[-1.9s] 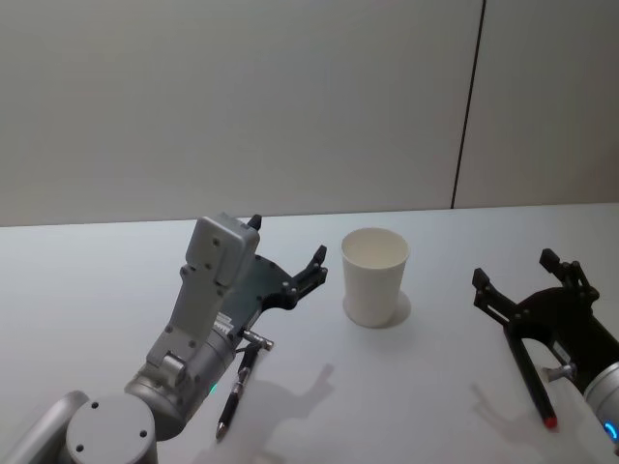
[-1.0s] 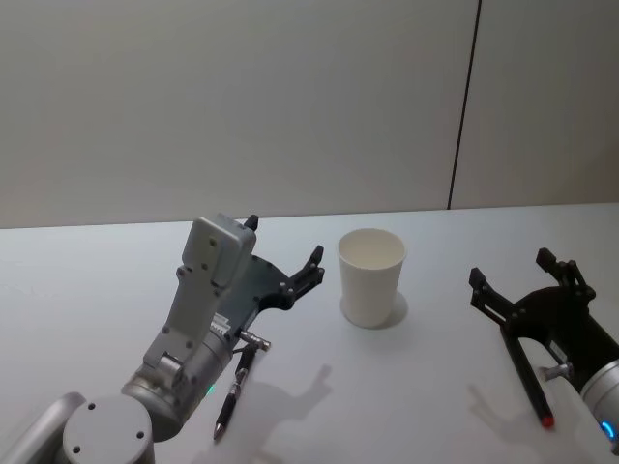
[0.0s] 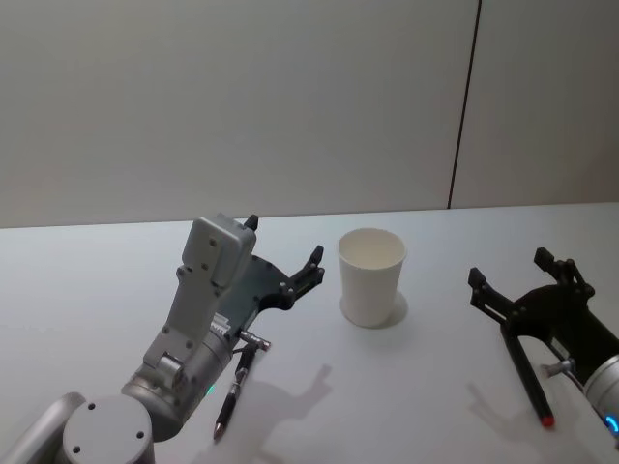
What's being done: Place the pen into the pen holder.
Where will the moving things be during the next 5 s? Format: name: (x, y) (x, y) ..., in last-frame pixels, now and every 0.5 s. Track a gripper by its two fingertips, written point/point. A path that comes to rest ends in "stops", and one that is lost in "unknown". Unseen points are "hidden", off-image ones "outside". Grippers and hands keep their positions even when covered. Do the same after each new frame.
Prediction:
right gripper: (475, 274)/(542, 253) (477, 277)/(540, 261) (487, 286)/(546, 275) (488, 299)/(547, 289) (480, 314)/(539, 304) (486, 325)/(545, 314) (500, 323)/(555, 314) (504, 322)/(553, 315) (496, 327)/(540, 320) (492, 332)/(534, 324) (489, 335)/(530, 328)

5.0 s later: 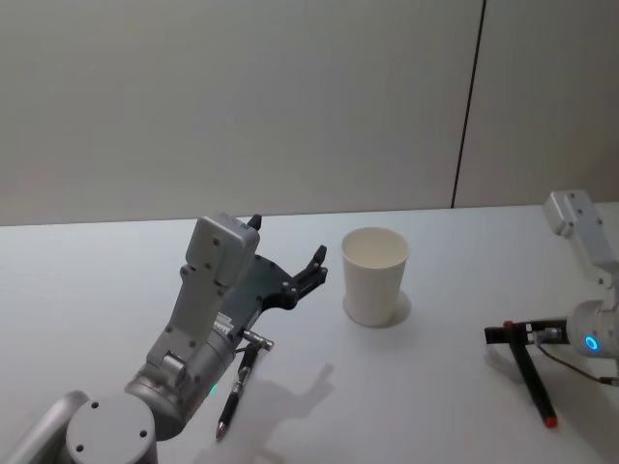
black marker with red ends: (528, 374) (528, 374) (528, 374) (525, 363) (522, 352) (519, 318) (516, 278) (511, 238) (498, 197) (457, 163) (409, 160)
right gripper: (489, 335)/(530, 328) (490, 336)/(527, 329) (494, 337)/(515, 332) (492, 327)/(509, 321) (491, 317)/(504, 311) (489, 280)/(501, 274) (487, 238)/(500, 230) (484, 196)/(498, 188) (472, 156)/(487, 147) (436, 124)/(451, 115) (392, 124)/(406, 113)

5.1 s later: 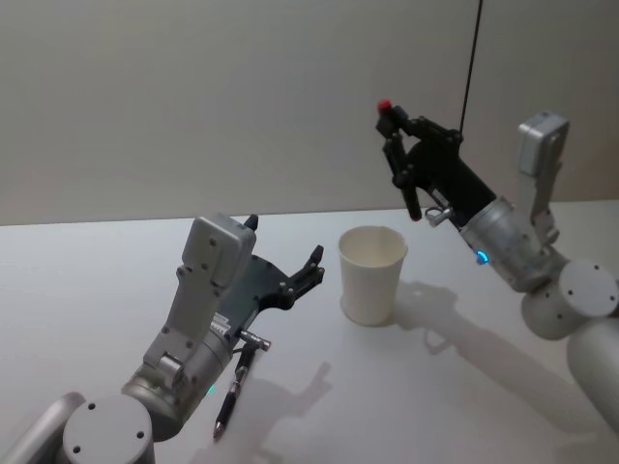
black marker with red ends: (399, 160) (375, 173) (375, 184) (367, 227) (365, 258) (366, 258) (360, 259) stops
right gripper: (383, 125)/(398, 114) (359, 138)/(374, 127) (360, 149)/(374, 138) (359, 158)/(380, 144) (357, 166)/(393, 144) (363, 167)/(411, 138) (394, 166)/(444, 141) (442, 184)/(496, 162) (493, 213)/(550, 195) (528, 244)/(587, 226) (543, 264)/(603, 242)

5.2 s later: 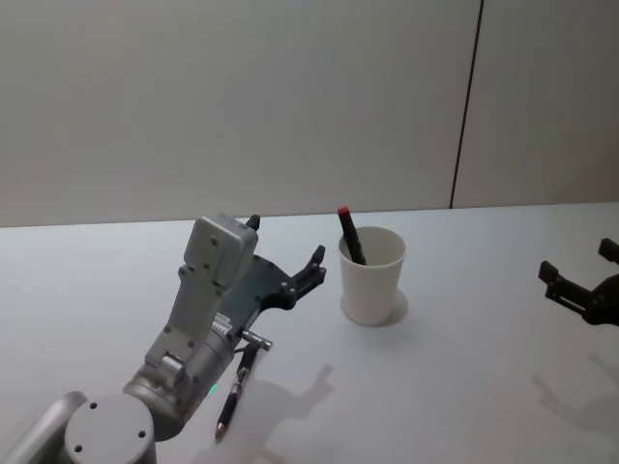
left gripper: (255, 218)/(321, 249) (257, 219)/(323, 250) (240, 244)/(306, 271) (222, 269)/(289, 292) (216, 296)/(284, 319) (210, 319)/(277, 341) (205, 343)/(270, 362) (199, 365)/(264, 381) (197, 370)/(258, 384) (203, 374)/(247, 383) (215, 386)/(236, 390)

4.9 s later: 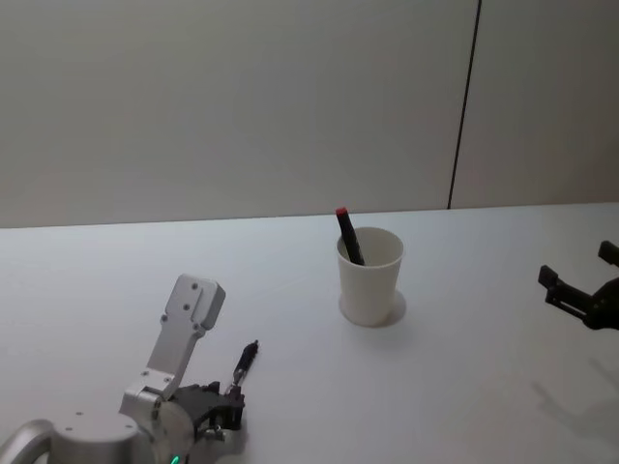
black and silver pen: (232, 388) (231, 389) (230, 351) (229, 313) (235, 277) (266, 246) (297, 215) (335, 217) (381, 237) (423, 258) (438, 266)
left gripper: (215, 385)/(236, 390) (219, 389)/(234, 392) (218, 351)/(233, 354) (218, 313)/(233, 317) (223, 278)/(238, 282) (251, 251)/(265, 257) (280, 224)/(292, 232) (315, 222)/(328, 231) (363, 240)/(374, 252) (403, 261)/(414, 275) (418, 268)/(428, 282)

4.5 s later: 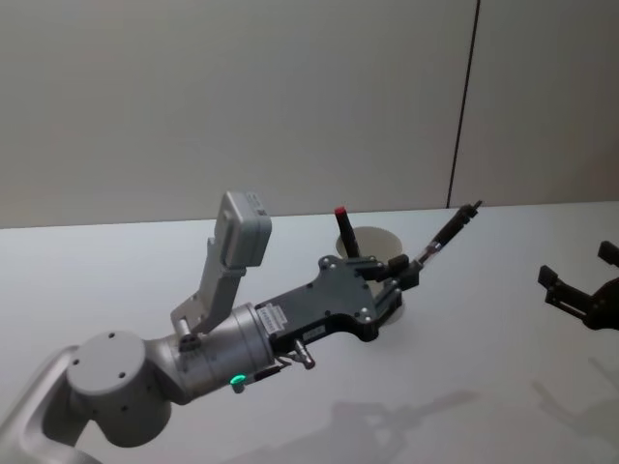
black and silver pen: (423, 258) (438, 266) (453, 273) (460, 276) stops
left gripper: (403, 261)/(414, 275) (418, 268)/(428, 282) (432, 275)/(442, 290) (439, 279)/(448, 293) stops
right gripper: (545, 273)/(605, 248) (545, 273)/(605, 248) (545, 273)/(605, 248) (546, 277)/(604, 252) (547, 285)/(602, 257) (547, 292)/(600, 263) (537, 288)/(582, 265) (522, 277)/(562, 261) (499, 259)/(537, 253) (476, 253)/(509, 254) (462, 252)/(488, 258)

